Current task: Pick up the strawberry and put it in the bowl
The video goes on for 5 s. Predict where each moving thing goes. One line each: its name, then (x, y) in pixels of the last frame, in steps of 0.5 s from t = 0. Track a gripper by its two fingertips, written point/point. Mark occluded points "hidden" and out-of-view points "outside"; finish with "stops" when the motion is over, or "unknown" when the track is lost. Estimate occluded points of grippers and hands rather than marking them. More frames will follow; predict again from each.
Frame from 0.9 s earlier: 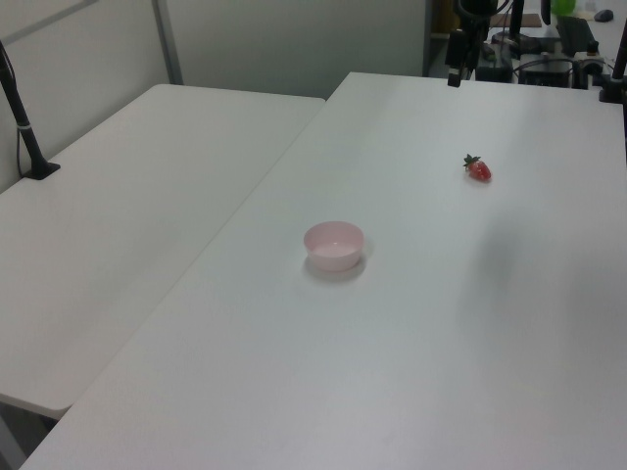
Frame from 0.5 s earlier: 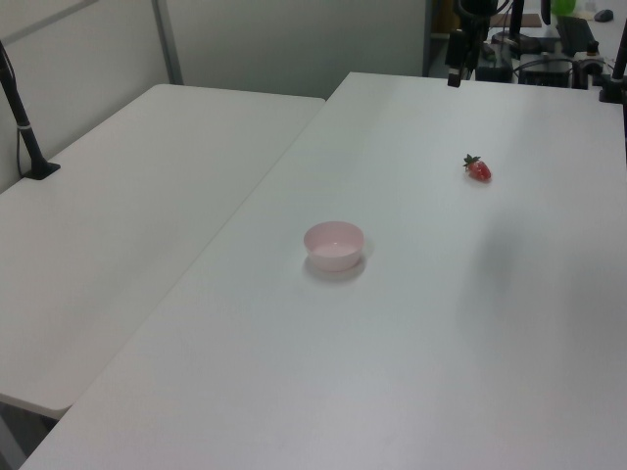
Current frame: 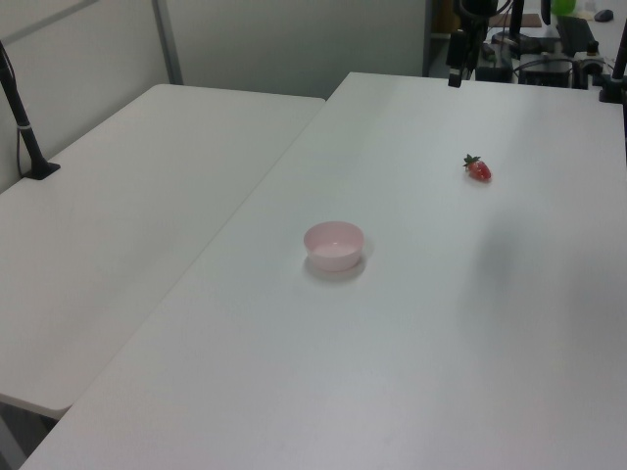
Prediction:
red strawberry: (478, 169) (478, 169) (478, 169) (480, 169) (484, 168) (478, 165) (449, 158) (400, 166) (353, 197) (330, 225) (327, 244)
gripper: (469, 70)/(454, 87) (491, 76)/(486, 97) (504, 114)/(489, 133) (501, 142)/(477, 157) (497, 161)/(474, 174) (488, 166)/(475, 173) (462, 157)/(450, 164) (399, 168)/(386, 175) (351, 202)/(334, 209) (331, 214)/(315, 221) (343, 220)/(313, 237)

